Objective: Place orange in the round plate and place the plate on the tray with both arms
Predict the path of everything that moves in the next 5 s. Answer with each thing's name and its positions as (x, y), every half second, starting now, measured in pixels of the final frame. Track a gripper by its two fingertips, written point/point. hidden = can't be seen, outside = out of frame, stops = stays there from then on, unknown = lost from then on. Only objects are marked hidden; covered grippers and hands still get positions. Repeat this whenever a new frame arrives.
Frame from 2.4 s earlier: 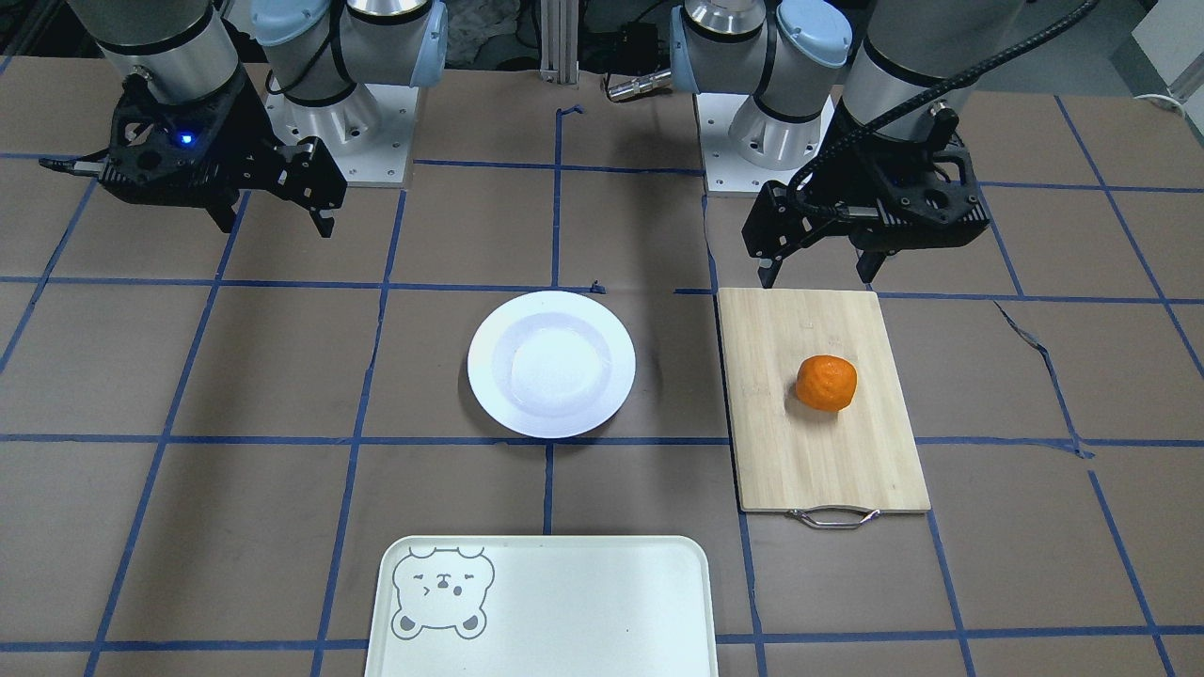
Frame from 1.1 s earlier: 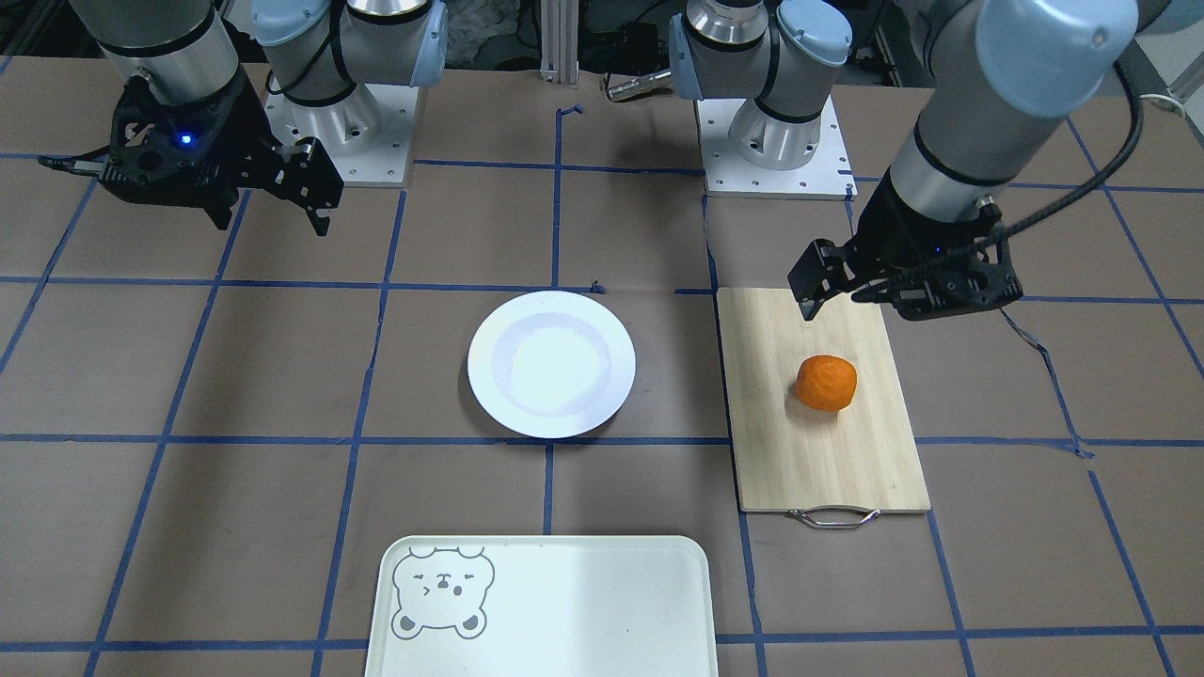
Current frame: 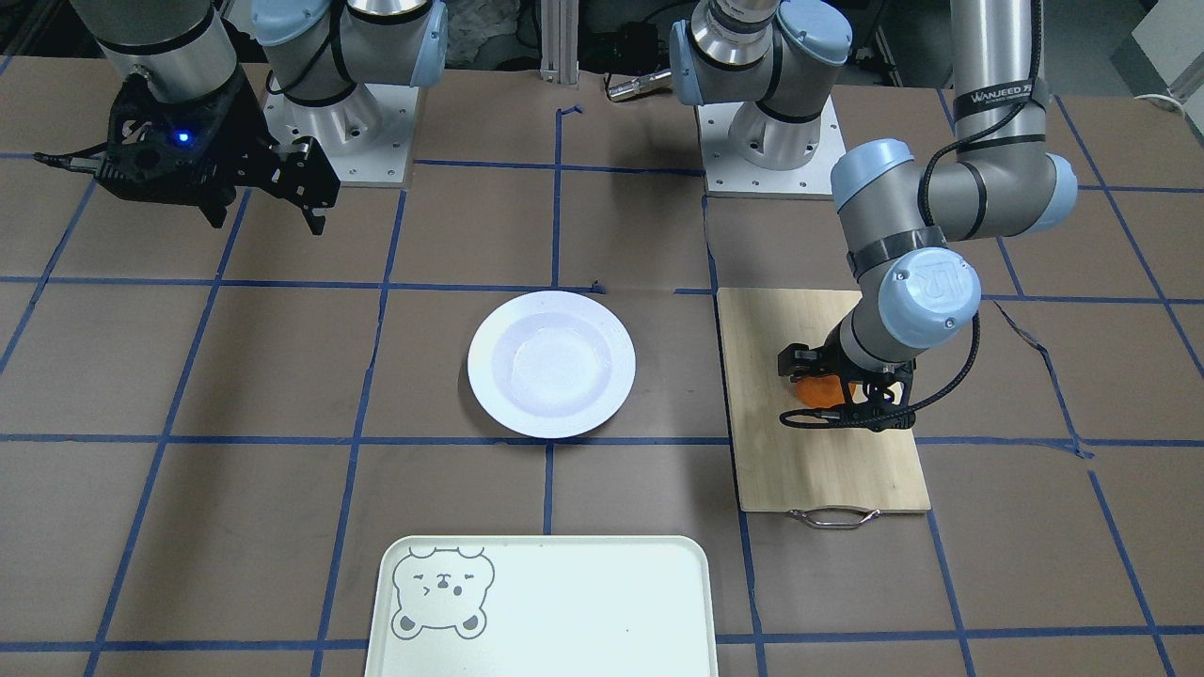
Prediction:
orange: (820, 384) (816, 391) (774, 389) (645, 361) (556, 343) stops
robot's left gripper: (860, 376)/(795, 375) (850, 385)/(798, 383) (797, 385)/(744, 385) (643, 359)/(590, 361) (581, 341)/(529, 339) (587, 348)/(534, 345) (630, 354)/(557, 351) (792, 278)/(703, 278) (835, 296)/(744, 298) (836, 275)/(745, 278) (841, 267)/(750, 270)
robot's right gripper: (318, 231)/(227, 224) (318, 232)/(227, 225) (316, 233)/(225, 225) (315, 233)/(224, 225) (314, 233)/(223, 225) (317, 238)/(226, 231) (310, 256)/(221, 249) (347, 319)/(273, 317) (421, 380)/(363, 388) (469, 398)/(423, 412) (488, 389)/(445, 409)

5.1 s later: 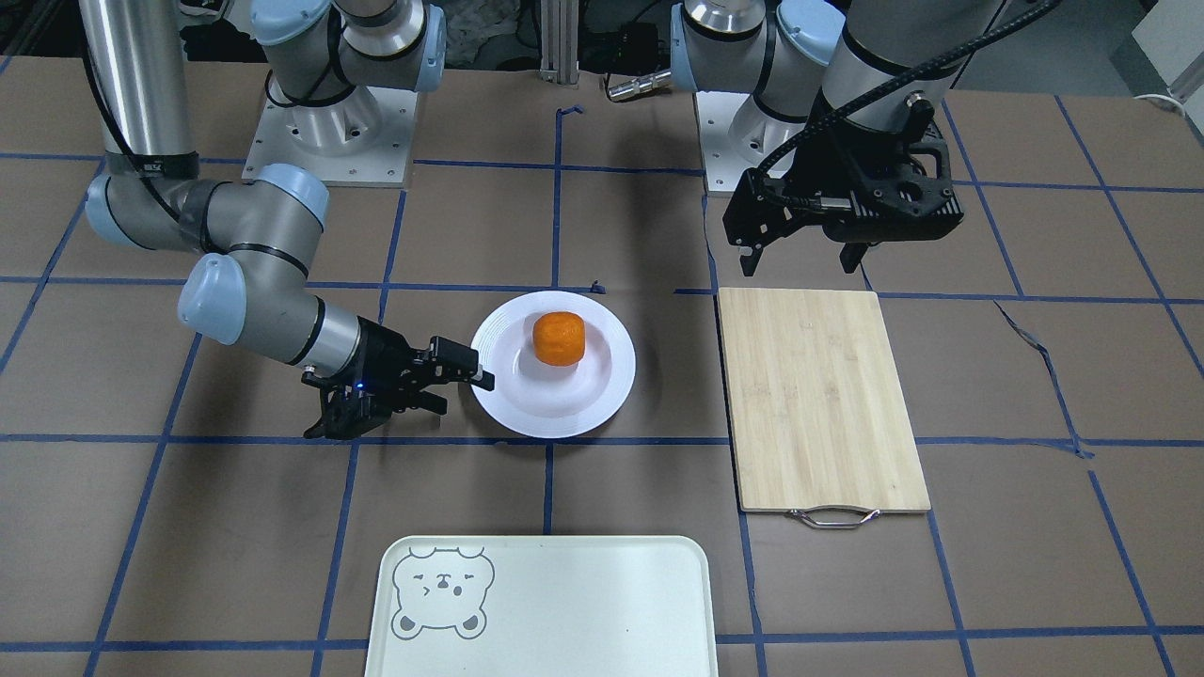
orange: (559, 338) (559, 338) (559, 338) (559, 338) (559, 358) (559, 380) (551, 442) (541, 508) (535, 558) (530, 597) (526, 637)
round white plate: (551, 363) (551, 363) (551, 363) (551, 363) (556, 368) (562, 374) (562, 438) (561, 508) (558, 555) (553, 587) (548, 620)
robot's right gripper: (493, 386)/(450, 408) (515, 379)/(470, 403) (522, 382)/(485, 403) (523, 379)/(492, 397) (516, 387)/(505, 393) (517, 397)/(512, 400) (514, 425)/(510, 428) (506, 506)/(500, 508) (497, 610)/(492, 611) (490, 653)/(485, 655) (488, 664)/(483, 665)

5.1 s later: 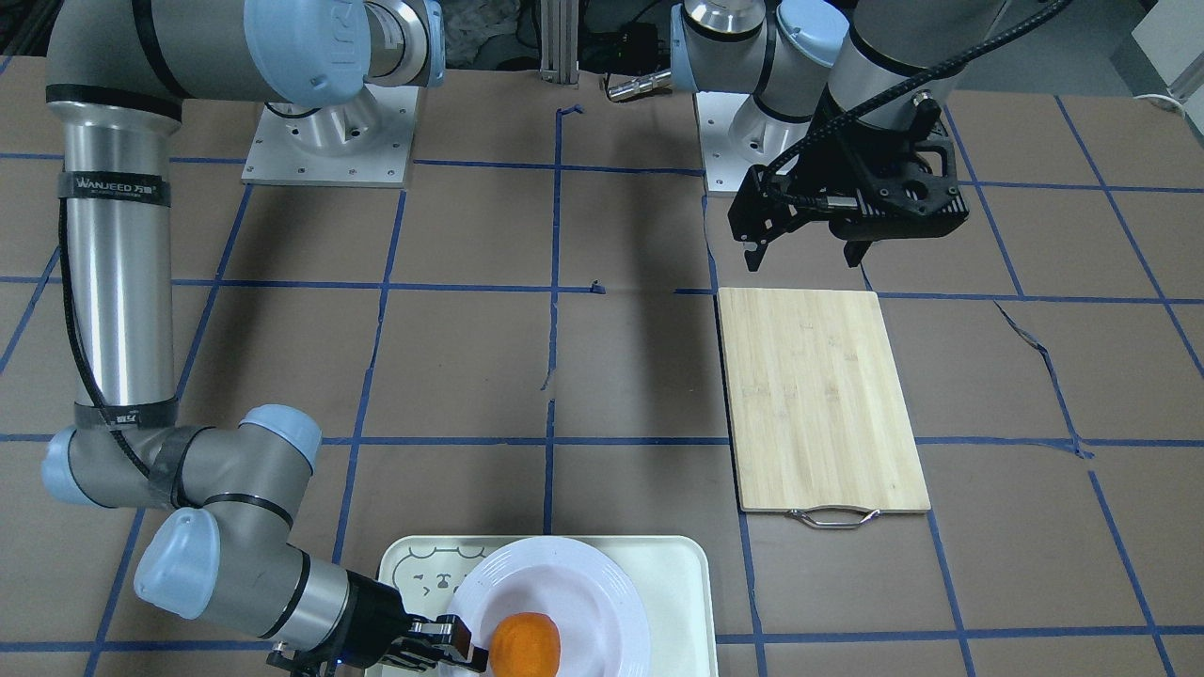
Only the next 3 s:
robot's right gripper: (487, 664)/(482, 665) (480, 670)/(444, 675) (444, 652)/(375, 659) (381, 505)/(301, 503) (341, 335)/(253, 327) (339, 290)/(251, 281) (329, 263)/(238, 252)

